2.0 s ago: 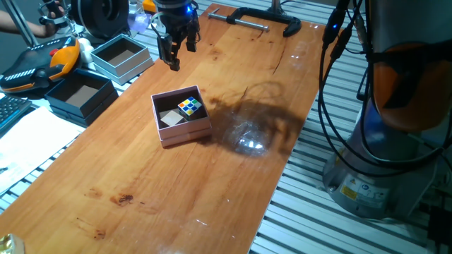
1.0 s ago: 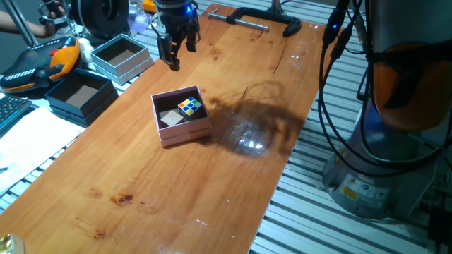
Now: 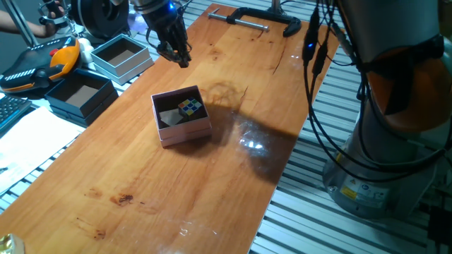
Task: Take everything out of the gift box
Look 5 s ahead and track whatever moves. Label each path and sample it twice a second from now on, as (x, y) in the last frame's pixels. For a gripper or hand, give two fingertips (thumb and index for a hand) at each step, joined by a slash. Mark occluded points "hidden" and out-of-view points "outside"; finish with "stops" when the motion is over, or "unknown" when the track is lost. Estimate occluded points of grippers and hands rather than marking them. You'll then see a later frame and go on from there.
human hand: (56, 26)/(60, 11) (56, 26)/(60, 11) (56, 26)/(60, 11) (56, 25)/(60, 11) (48, 16)/(54, 3) outside outside (41, 8)/(39, 1) (43, 12)/(42, 3) (45, 16)/(44, 6) (46, 18)/(44, 7)
gripper: (185, 65)/(187, 61) (186, 63)/(186, 63) (186, 63)/(186, 63) (186, 63)/(186, 63) (186, 63)/(186, 63) (186, 63)/(186, 63) (180, 72)/(184, 67) (175, 87)/(187, 76) (175, 100)/(188, 87) (177, 105)/(190, 92) (178, 107)/(192, 94)

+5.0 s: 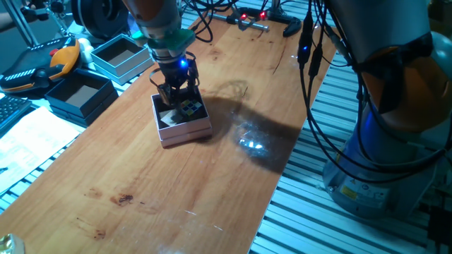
Rubik's cube: (191, 111) (191, 111) (191, 111) (190, 112) (190, 110) (186, 104) (181, 105) (181, 106) stops
human hand: (46, 18)/(44, 7) (46, 18)/(44, 8) (47, 20)/(44, 8) (47, 20)/(44, 9) (46, 18)/(44, 7) (43, 11)/(41, 3) (41, 6)/(39, 0) (42, 10)/(40, 2) (43, 15)/(42, 5) (44, 17)/(42, 7) (44, 18)/(42, 8)
gripper: (178, 107)/(192, 94) (177, 107)/(194, 93) (178, 111)/(194, 97) (179, 112)/(195, 99) (182, 111)/(194, 100) (176, 98)/(188, 87) (176, 82)/(184, 74) (172, 94)/(186, 84) (171, 102)/(188, 89) (172, 107)/(190, 94) (174, 109)/(191, 96)

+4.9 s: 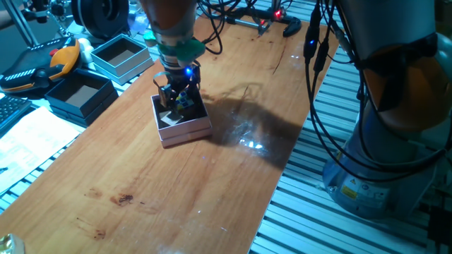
Rubik's cube: (184, 106) (186, 106) (183, 108) (183, 109) (183, 109) (183, 109) (183, 109) (183, 109) (182, 109) (181, 106) (180, 96)
human hand: (44, 18)/(42, 8) (44, 18)/(42, 8) (44, 16)/(42, 6) (42, 13)/(41, 4) (42, 13)/(41, 4) (43, 17)/(42, 7) (44, 18)/(42, 8) (44, 19)/(42, 8) (44, 19)/(42, 8) (43, 16)/(42, 6) (41, 10)/(39, 2)
gripper: (173, 109)/(191, 96) (175, 109)/(189, 98) (178, 103)/(186, 96) (180, 97)/(181, 96) (176, 100)/(184, 94) (173, 106)/(190, 93) (173, 109)/(193, 94) (173, 111)/(193, 96) (176, 111)/(190, 100) (176, 108)/(188, 97) (174, 97)/(187, 86)

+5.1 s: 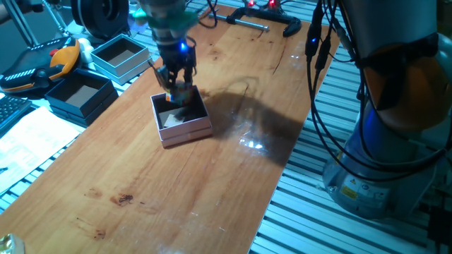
Rubik's cube: (179, 94) (181, 79) (184, 77) (192, 85) stops
human hand: (41, 8)/(39, 1) (39, 2)/(36, 0) (39, 2)/(36, 0) (39, 3)/(36, 0) (39, 6)/(37, 1) (36, 13)/(34, 3) (34, 23)/(33, 8) (32, 25)/(32, 11) (35, 21)/(34, 8) (38, 23)/(37, 9) (40, 25)/(38, 11)
gripper: (175, 94)/(188, 84) (177, 78)/(188, 67) (180, 75)/(189, 65) (176, 78)/(190, 63) (172, 84)/(189, 69) (166, 98)/(182, 82) (159, 120)/(175, 102) (155, 126)/(172, 107) (160, 122)/(175, 103) (164, 125)/(179, 106) (166, 129)/(180, 111)

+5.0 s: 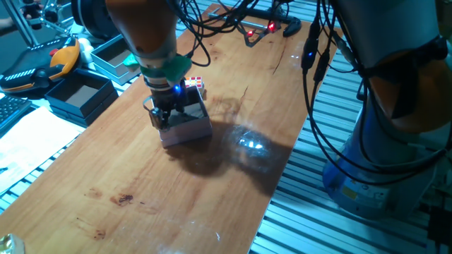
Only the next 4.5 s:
wooden block: (175, 125) (177, 123) (177, 102) (182, 79) (189, 71) (193, 73) stops
human hand: (40, 25)/(38, 11) (40, 25)/(38, 11) (37, 9)/(35, 1) outside outside outside outside outside outside outside
gripper: (166, 129)/(180, 111) (170, 126)/(178, 114) (171, 104)/(178, 92) (174, 80)/(181, 68) (182, 71)/(187, 59) (188, 73)/(194, 62) (185, 77)/(192, 65) (176, 73)/(188, 55) (176, 71)/(185, 62) (178, 81)/(179, 79)

